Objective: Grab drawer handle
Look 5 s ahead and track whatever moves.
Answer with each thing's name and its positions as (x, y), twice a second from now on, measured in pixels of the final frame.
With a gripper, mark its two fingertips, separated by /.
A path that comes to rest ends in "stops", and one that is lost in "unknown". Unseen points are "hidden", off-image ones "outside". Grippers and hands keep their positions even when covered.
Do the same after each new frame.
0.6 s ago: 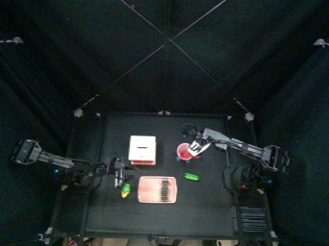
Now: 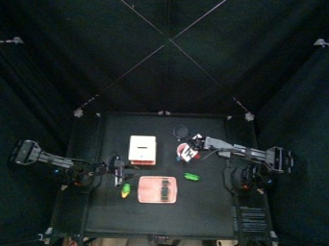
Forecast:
robot's left gripper: (138, 166)/(137, 177) (137, 164)/(138, 174) (137, 164)/(139, 170) (137, 166)/(140, 171) (137, 168)/(142, 172) (136, 163)/(142, 166) (138, 164)/(144, 166) (138, 163)/(145, 164) stops
robot's right gripper: (180, 154)/(186, 148) (174, 156)/(177, 148) (171, 154)/(172, 149) (168, 155)/(169, 153) (158, 154)/(159, 153) (150, 149)/(151, 148) stops

